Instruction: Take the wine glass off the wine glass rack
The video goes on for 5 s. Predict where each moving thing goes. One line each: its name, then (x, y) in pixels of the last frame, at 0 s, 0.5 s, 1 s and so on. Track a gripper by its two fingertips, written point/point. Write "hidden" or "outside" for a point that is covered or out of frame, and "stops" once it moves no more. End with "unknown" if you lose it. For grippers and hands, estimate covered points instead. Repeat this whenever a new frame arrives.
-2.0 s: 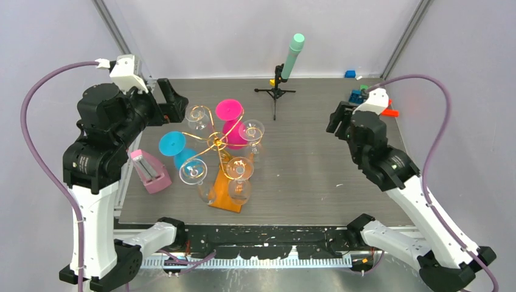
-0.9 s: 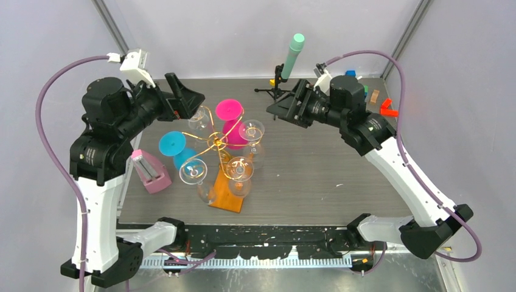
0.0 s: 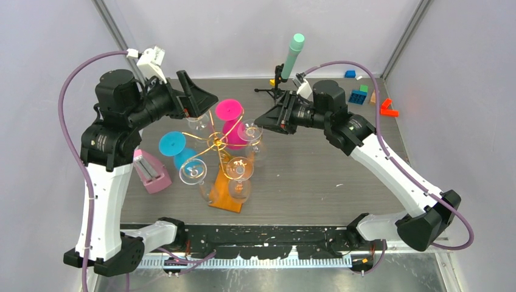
clear wine glass: (254, 148) (254, 148) (255, 147) (259, 147) (256, 149) (256, 145) (267, 130) (279, 115) (285, 112) (285, 112) (281, 110)
robot's left gripper: (195, 97)/(216, 97) (195, 98)/(217, 97) (195, 98)/(217, 97) (195, 98)/(217, 97) (195, 98)/(217, 98) (192, 99)/(215, 99) (196, 100)/(217, 100) (232, 96)/(245, 89) (249, 95)/(260, 85) (268, 100)/(276, 91) (277, 102)/(280, 98)
robot's right gripper: (256, 122)/(258, 124) (254, 123)/(256, 126) (256, 126)/(256, 126) (262, 126)/(262, 126) (258, 132)/(258, 132) (247, 128)/(247, 129) (250, 113)/(250, 113) (280, 98)/(280, 98) (294, 102)/(294, 102) (293, 100)/(293, 100) (288, 95)/(288, 95)

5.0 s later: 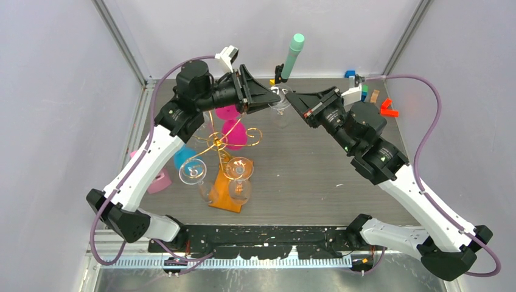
clear wine glass: (281, 110) (280, 105) (285, 98) (294, 87) (301, 85) (305, 84) (307, 84) (303, 81) (306, 84) (312, 86) (321, 88)
robot's left gripper: (277, 102)/(280, 98) (281, 102)/(281, 101) (283, 99)/(283, 99) (289, 92)/(289, 91) (294, 89)/(294, 89) (295, 94)/(295, 94) (293, 100)/(293, 101) (288, 107)/(288, 108) (290, 110)/(290, 111) (290, 107)/(289, 112) (276, 93)/(281, 115)
robot's right gripper: (288, 95)/(288, 95) (287, 92)/(290, 99) (320, 92)/(324, 104) (304, 100)/(306, 114) (310, 94)/(303, 109) (313, 78)/(300, 93) (319, 88)/(312, 103) (278, 80)/(274, 89) (287, 81)/(281, 93) (286, 89)/(286, 90) (297, 100)/(297, 102)

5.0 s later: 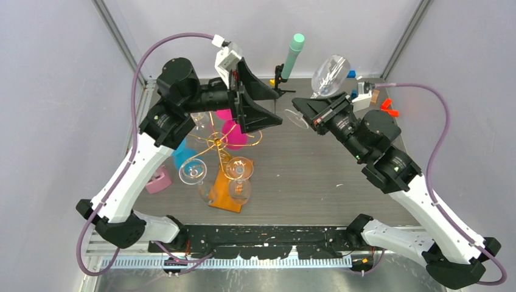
clear wine glass: (321, 87) (317, 93) (314, 99) (309, 106) (303, 111) (298, 114) (294, 112) (293, 117) (292, 126) (289, 131) (281, 136)
robot's left gripper: (278, 95)/(282, 118) (296, 73)/(307, 83) (288, 80)/(305, 79) (290, 93)/(297, 92) (288, 101)/(289, 100) (282, 104)/(283, 104) (278, 101)/(279, 101) (277, 105)/(278, 106) (279, 114)/(279, 114) (280, 120)/(281, 120) (282, 121)/(283, 122)
robot's right gripper: (295, 100)/(295, 101) (311, 112)/(313, 111) (316, 115)/(318, 114) (315, 117)/(318, 116) (312, 121)/(314, 120) (305, 123)/(310, 120) (297, 131)/(315, 118) (306, 106)/(325, 104) (291, 118)/(307, 122) (292, 123)/(303, 125) (297, 131)/(297, 131)

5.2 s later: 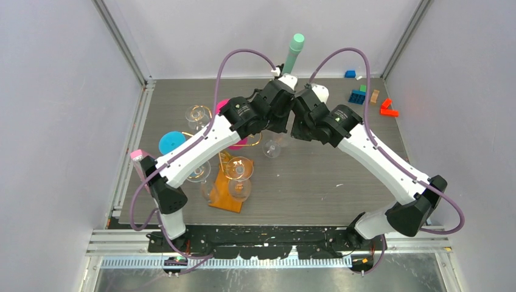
clear wine glass: (277, 138) (282, 138) (298, 136) (333, 125) (338, 113) stops
robot's left gripper: (282, 122)/(282, 123) (276, 118)/(282, 120) (264, 110)/(282, 114) (224, 90)/(252, 97) (191, 93)/(223, 100) (184, 91)/(217, 99) (186, 93)/(219, 100) (192, 94)/(225, 100) (191, 95)/(224, 100) (192, 101)/(223, 106) (193, 104)/(224, 108)
robot's right gripper: (296, 131)/(298, 132) (298, 134)/(300, 135) (310, 132)/(311, 132) (345, 124)/(346, 125) (350, 109)/(353, 110) (347, 99)/(358, 103) (332, 86)/(347, 94) (266, 126)/(277, 131) (243, 155)/(252, 157) (245, 163)/(247, 164) (246, 164)/(246, 164)

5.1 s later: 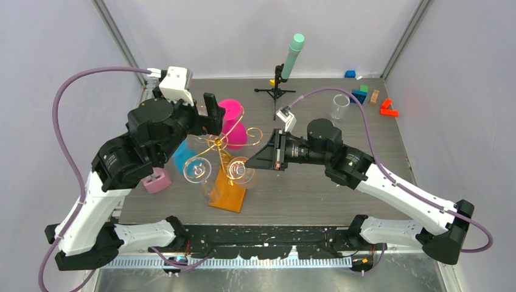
clear wine glass: (244, 175) (239, 177) (234, 175) (234, 166) (246, 161) (269, 161) (323, 139) (323, 129) (321, 127) (316, 130) (309, 125)
robot's left gripper: (192, 104)/(223, 108) (191, 104)/(222, 109) (188, 105)/(219, 110) (186, 106)/(218, 110) (193, 106)/(223, 113) (218, 107)/(245, 120) (271, 111)/(287, 133) (311, 114)/(318, 135) (323, 112)/(327, 135) (329, 122)/(330, 130) (327, 118)/(327, 119)
robot's right gripper: (246, 164)/(247, 164) (242, 167)/(242, 167) (235, 164)/(235, 164) (233, 154)/(233, 154) (248, 145)/(249, 145) (276, 144)/(276, 144) (333, 126)/(333, 126) (336, 110)/(336, 111) (333, 109)/(333, 110) (329, 111)/(329, 112) (329, 105)/(329, 119)

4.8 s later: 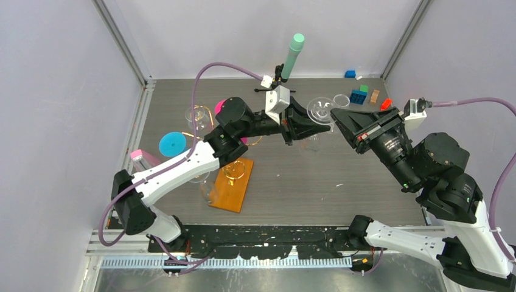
clear wine glass: (314, 131) (304, 118) (278, 91) (268, 82) (268, 82) (270, 84) (294, 97) (317, 110) (322, 139) (350, 143) (364, 118)
robot's left gripper: (330, 124)/(330, 126) (315, 100)/(316, 102) (266, 57)/(267, 57) (262, 57)/(263, 57) (259, 58)/(259, 57) (259, 65)/(266, 59) (253, 73)/(270, 79) (217, 87)/(243, 105) (193, 94)/(222, 109) (166, 97)/(196, 111) (149, 97)/(183, 109)
robot's right gripper: (330, 109)/(329, 111) (333, 112)/(335, 125) (310, 110)/(312, 122) (288, 104)/(285, 107) (282, 99)/(281, 100) (284, 96)/(284, 96) (298, 86)/(298, 87) (317, 119)/(318, 119) (317, 143)/(318, 144) (347, 136)/(348, 136) (360, 108)/(361, 109)

